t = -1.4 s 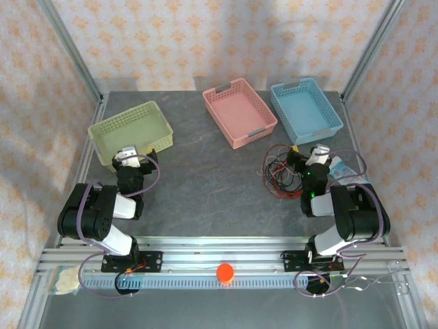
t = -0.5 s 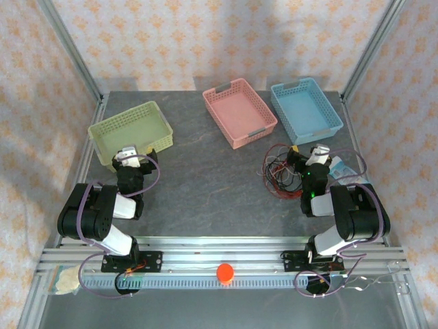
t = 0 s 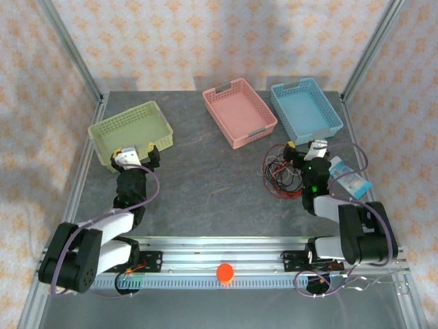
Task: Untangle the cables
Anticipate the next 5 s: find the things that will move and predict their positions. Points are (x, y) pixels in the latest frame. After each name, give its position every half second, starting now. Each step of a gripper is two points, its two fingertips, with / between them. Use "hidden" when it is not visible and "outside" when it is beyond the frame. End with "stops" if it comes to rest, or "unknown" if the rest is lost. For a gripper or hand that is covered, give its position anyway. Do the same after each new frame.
green plastic basket: (131, 134) (131, 134) (131, 134) (131, 134) (131, 136) (131, 140) (143, 141) (164, 129) (168, 124) stops
robot's left gripper: (123, 148)/(149, 143) (121, 139)/(143, 127) (139, 131)/(163, 125) (140, 139)/(165, 141) (137, 147)/(157, 152) (147, 146)/(150, 147) (166, 139)/(166, 140) (189, 120)/(191, 119) (189, 114)/(198, 113) (151, 126)/(164, 122) (127, 137)/(146, 126)
robot's right gripper: (292, 143)/(316, 146) (283, 142)/(306, 145) (277, 127)/(297, 134) (231, 130)/(253, 127) (213, 141)/(234, 133) (214, 140)/(236, 133) (229, 133)/(253, 132) (244, 134)/(268, 135) (243, 134)/(266, 133) (230, 117)/(251, 115) (213, 120)/(234, 117)

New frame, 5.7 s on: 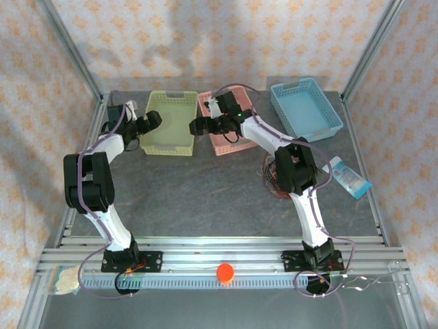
green plastic basket: (169, 123) (173, 121) (178, 120) (178, 120) (177, 119) (178, 118) (183, 118) (187, 117) stops
pink plastic basket: (230, 120) (230, 120) (231, 121) (231, 121) (228, 119) (229, 119) (234, 119) (237, 119) (241, 120) stops
blue plastic basket: (305, 110) (305, 110) (305, 110) (304, 111) (296, 112) (294, 113) (290, 113) (285, 111) (289, 113) stops
robot's left gripper: (142, 127)/(158, 118) (146, 127)/(162, 119) (152, 127)/(169, 120) (152, 127)/(169, 120) (154, 125)/(171, 119) (154, 125)/(171, 119) (158, 126)/(176, 120) (164, 124)/(181, 120) (166, 120)/(184, 116) (154, 126)/(175, 121) (162, 150)/(183, 144)
robot's right gripper: (192, 131)/(209, 129) (237, 110)/(259, 111) (275, 110)/(296, 116) (265, 116)/(283, 122) (254, 115)/(270, 120) (256, 115)/(274, 122) (250, 111)/(266, 118) (246, 115)/(262, 120) (254, 116)/(273, 120) (251, 134)/(269, 135) (240, 161)/(256, 161)

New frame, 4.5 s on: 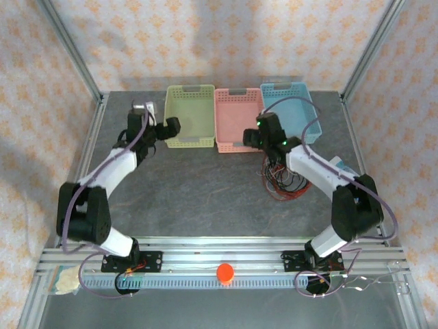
bundle of red, black and white cables: (287, 173) (287, 173) (287, 173) (287, 173) (287, 173) (287, 173) (282, 175) (268, 182) (234, 190) stops
short black cable: (287, 173) (287, 173) (287, 173) (287, 173) (287, 173) (287, 173) (282, 175) (270, 182) (238, 191) stops
thin white cable: (282, 169) (282, 169) (282, 169) (282, 169) (282, 169) (282, 169) (276, 172) (261, 180) (228, 187) stops
robot's left gripper: (154, 127)/(175, 122) (162, 150)/(183, 144) (163, 149)/(183, 143) (167, 150)/(188, 145) (206, 158)/(227, 161) (229, 165)/(249, 169) (226, 166)/(248, 169) (205, 166)/(226, 166) (189, 170)/(210, 167) (204, 173)/(222, 174) (207, 174)/(227, 177)
robot's right gripper: (250, 135)/(269, 136) (240, 161)/(256, 161) (235, 146)/(251, 147) (234, 144)/(250, 145) (272, 156)/(286, 162) (282, 162)/(296, 170) (274, 164)/(287, 170) (251, 179)/(263, 181) (222, 184)/(234, 185) (258, 173)/(269, 174) (266, 190)/(274, 192)

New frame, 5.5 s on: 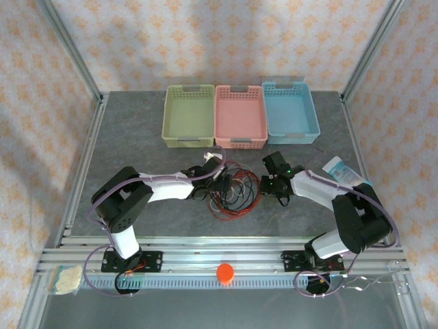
short black cable: (238, 191) (241, 189) (252, 175) (261, 161) (266, 147) (269, 134) (269, 122) (266, 110) (264, 99) (258, 101) (252, 104)
robot's left gripper: (206, 175)/(227, 179) (204, 175)/(225, 179) (201, 178)/(222, 181) (200, 180)/(221, 184) (202, 165)/(223, 170) (240, 146)/(256, 156) (256, 138)/(272, 147) (264, 137)/(277, 146) (225, 127)/(242, 132) (196, 122)/(215, 122) (201, 117)/(219, 117)
robot's right gripper: (264, 190)/(270, 191) (267, 184)/(267, 184) (276, 167)/(276, 167) (288, 146)/(288, 146) (290, 127)/(290, 127) (286, 111)/(286, 111) (301, 82)/(301, 82) (305, 69)/(305, 69) (290, 65)/(290, 65) (271, 53)/(271, 53) (263, 59)/(263, 59)

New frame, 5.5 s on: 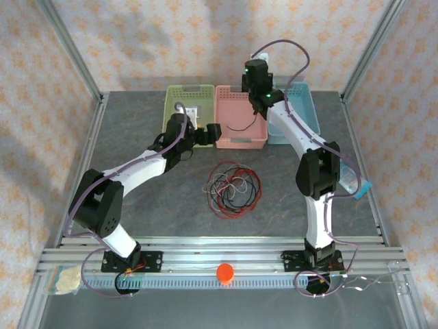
short black cable: (246, 106) (243, 116) (242, 120) stops
thin white cable: (228, 186) (228, 186) (228, 186) (228, 186) (228, 186) (228, 186) (228, 186) (228, 186) (229, 183) (229, 180) (237, 171)
robot's left gripper: (200, 126)/(219, 126) (200, 133)/(218, 132) (204, 147)/(222, 147) (201, 146)/(219, 146) (206, 163)/(227, 165) (213, 182)/(233, 185) (216, 181)/(235, 182) (214, 181)/(234, 181) (207, 168)/(229, 169) (211, 167)/(233, 170) (214, 175)/(234, 178)
robot's right gripper: (256, 75)/(256, 75) (244, 100)/(244, 100) (236, 120)/(241, 120) (234, 117)/(249, 116) (248, 142)/(261, 143) (245, 179)/(255, 180) (242, 183)/(249, 184) (242, 183)/(246, 183) (244, 177)/(244, 177) (245, 162)/(245, 162) (253, 146)/(253, 146)

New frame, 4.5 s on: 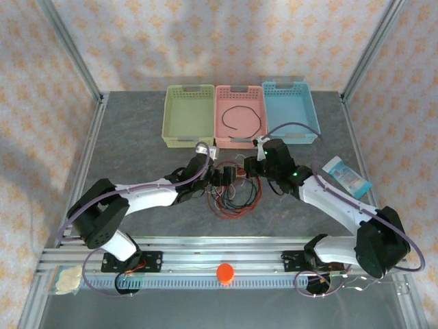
bundle of red, black and white cables: (234, 190) (239, 190) (245, 189) stops
thin white cable: (229, 180) (237, 171) (245, 162) (253, 153) (260, 151) (267, 143) (271, 130) (255, 136) (256, 131) (250, 135) (253, 134)
robot's left gripper: (211, 166)/(233, 169) (214, 174)/(234, 178) (210, 180)/(230, 183) (210, 179)/(230, 184) (209, 179)/(230, 183) (207, 180)/(228, 184) (198, 165)/(220, 168) (214, 147)/(232, 155) (237, 139)/(252, 149) (247, 143)/(254, 147) (249, 146)/(250, 146)
robot's right gripper: (245, 162)/(245, 162) (253, 147)/(253, 147) (264, 126)/(264, 126) (273, 110)/(273, 110) (292, 94)/(292, 94) (298, 86)/(298, 86) (289, 88)/(289, 88) (279, 91)/(279, 91) (273, 91)/(273, 91) stops

